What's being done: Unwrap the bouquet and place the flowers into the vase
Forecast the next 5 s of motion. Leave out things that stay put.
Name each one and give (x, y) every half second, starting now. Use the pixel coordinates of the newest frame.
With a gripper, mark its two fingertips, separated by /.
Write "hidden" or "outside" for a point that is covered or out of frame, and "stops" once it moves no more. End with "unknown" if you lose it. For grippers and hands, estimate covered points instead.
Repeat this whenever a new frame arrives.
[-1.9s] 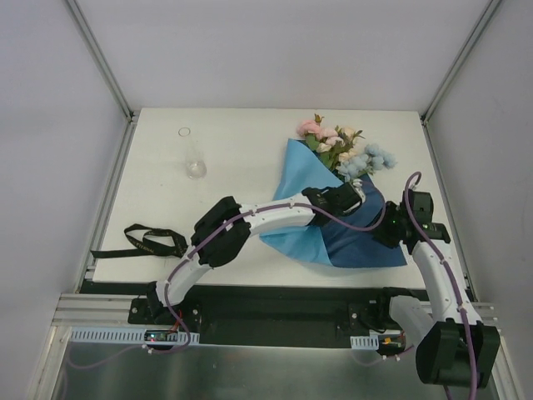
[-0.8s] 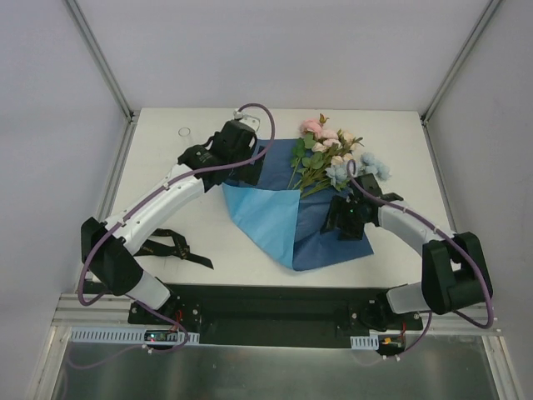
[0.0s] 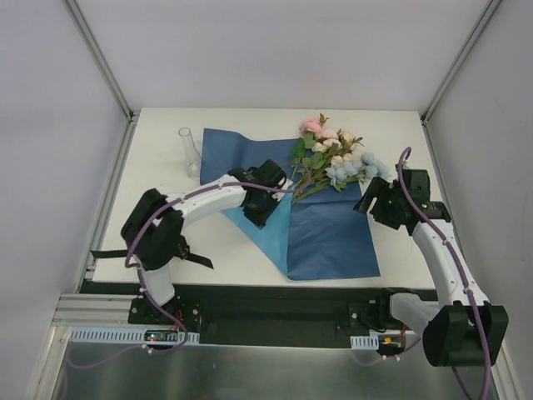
robot's left gripper: (261, 225)/(263, 227) (317, 224)/(319, 225) (281, 217)/(295, 228) (221, 178)/(247, 189) (227, 180)/(247, 184) (255, 202)/(262, 203) (279, 215)/(290, 218) (296, 168)/(306, 169) (294, 183)/(299, 184) (293, 184)/(299, 185) (267, 171)/(284, 174)
robot's right gripper: (356, 208)/(376, 218) (364, 212)/(385, 224) (323, 216)/(346, 219) (252, 240)/(267, 234) (279, 228)/(297, 230) (307, 222)/(319, 226) (320, 214)/(331, 219) (321, 212)/(331, 216) (321, 214)/(332, 219) (317, 209)/(330, 215) (295, 172)/(303, 177)

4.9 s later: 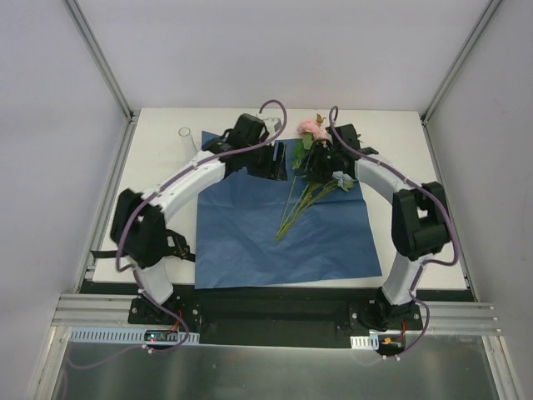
bright pink peony stem: (302, 153) (299, 152) (296, 132) (288, 131) (283, 136) (267, 129) (200, 54) (153, 38) (155, 45) (156, 51) (150, 55)
robot's left gripper: (271, 174)/(287, 177) (254, 185)/(270, 190) (255, 183)/(274, 187) (265, 157)/(281, 158) (273, 161)/(286, 159) (283, 157)/(283, 157) (193, 65)/(195, 65) (149, 43)/(151, 43) (154, 50)/(156, 50) (164, 67)/(166, 67) (157, 67)/(158, 67)
robot's right gripper: (296, 173)/(305, 178) (289, 182)/(294, 185) (285, 165)/(285, 165) (284, 189)/(284, 189) (287, 197)/(287, 197) (281, 207)/(292, 201) (297, 204)/(317, 196) (303, 205)/(324, 198) (303, 208)/(324, 201) stops

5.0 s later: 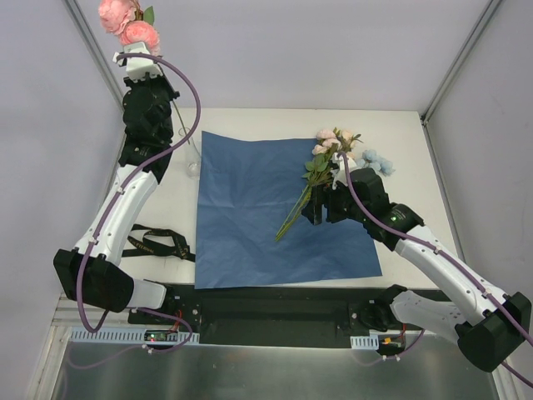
bright pink peony stem: (150, 55) (152, 53) (155, 50) (158, 47) (164, 63) (172, 84) (158, 96) stops
robot's left gripper: (157, 67)/(158, 66) (158, 66)/(159, 65) (159, 63)/(160, 63) (158, 61)/(160, 61) (158, 59)/(159, 58) (174, 97)/(176, 97) (162, 103)/(184, 100) (152, 117)/(184, 105) (174, 130)/(200, 128) (225, 145)/(246, 151) (240, 149)/(259, 155)
robot's right gripper: (303, 211)/(324, 205) (301, 211)/(322, 205) (299, 211)/(320, 205) (298, 212)/(319, 206) (297, 213)/(318, 207) (297, 213)/(317, 208) (296, 214)/(317, 209) (303, 210)/(325, 208) (327, 208)/(334, 211) (314, 195)/(323, 202) (319, 190)/(321, 192)

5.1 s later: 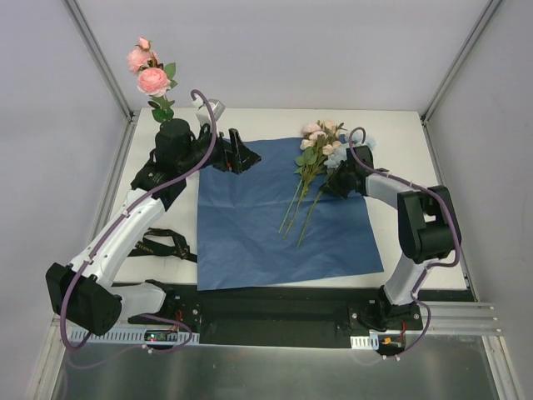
light blue flower stem: (338, 172) (333, 159) (314, 145) (312, 146) (277, 106) (215, 73) (162, 45) (161, 45) (163, 46) (167, 55) (171, 66)
robot's left gripper: (241, 149)/(260, 155) (255, 149)/(273, 152) (305, 173)/(314, 173) (310, 170)/(313, 170) (284, 148)/(285, 148) (164, 70)/(165, 70) (165, 75)/(166, 75) (163, 71)/(164, 71) (163, 72)/(164, 72) (168, 80)/(169, 80) (175, 101)/(176, 101)
robot's right gripper: (321, 188)/(323, 190) (338, 177)/(339, 177) (310, 186)/(311, 186) (305, 189)/(307, 188) (317, 190)/(339, 184) (323, 191)/(346, 186) stops

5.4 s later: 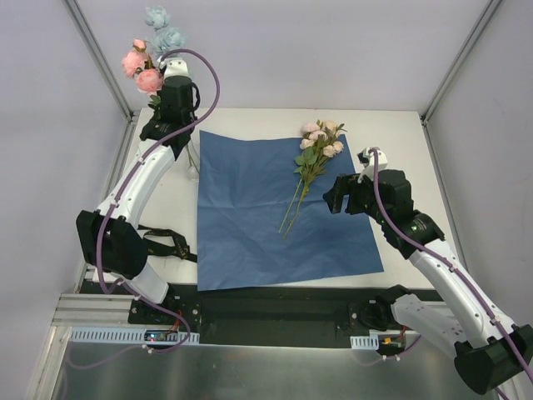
light blue flower stem: (175, 77) (177, 79) (188, 82) (193, 84) stops
cream rose stem: (316, 164) (316, 164) (316, 164) (316, 164) (317, 165) (327, 148) (324, 127) (292, 121) (251, 91) (148, 56) (140, 48)
robot's left gripper: (176, 106)/(177, 106) (168, 114)/(190, 112) (178, 103)/(209, 109) (217, 131)/(236, 140) (224, 134)/(241, 143) (242, 136)/(255, 139) (293, 151)/(304, 150) (303, 147)/(306, 146) (266, 124)/(267, 124) (146, 66)/(148, 66) (147, 68)/(148, 68)
robot's right gripper: (325, 195)/(348, 191) (325, 195)/(348, 192) (310, 198)/(328, 200) (299, 199)/(307, 202) (301, 200)/(301, 200) (322, 185)/(322, 185) (313, 188)/(313, 188) (301, 199)/(301, 199) (305, 199)/(326, 190) stops

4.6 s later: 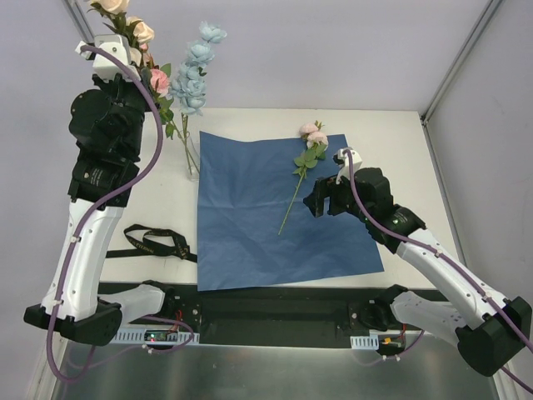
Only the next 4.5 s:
cream rose stem: (133, 52) (140, 48) (141, 44) (142, 48) (143, 57) (145, 68) (150, 82) (150, 92) (150, 98) (143, 101)
robot's left gripper: (142, 67)/(144, 67) (148, 68)/(149, 68) (145, 59)/(146, 59) (147, 61)/(148, 60) (151, 74)/(152, 74) (151, 82)/(152, 81) (160, 97)/(160, 96) (163, 104)/(165, 103) (168, 116)/(174, 113) (158, 125)/(180, 116)
robot's right gripper: (305, 199)/(326, 192) (306, 198)/(328, 191) (306, 198)/(327, 191) (306, 199)/(328, 192) (306, 199)/(328, 192) (306, 200)/(327, 193) (304, 201)/(326, 194) (302, 203)/(323, 197) (300, 204)/(321, 199) (295, 206)/(316, 203)

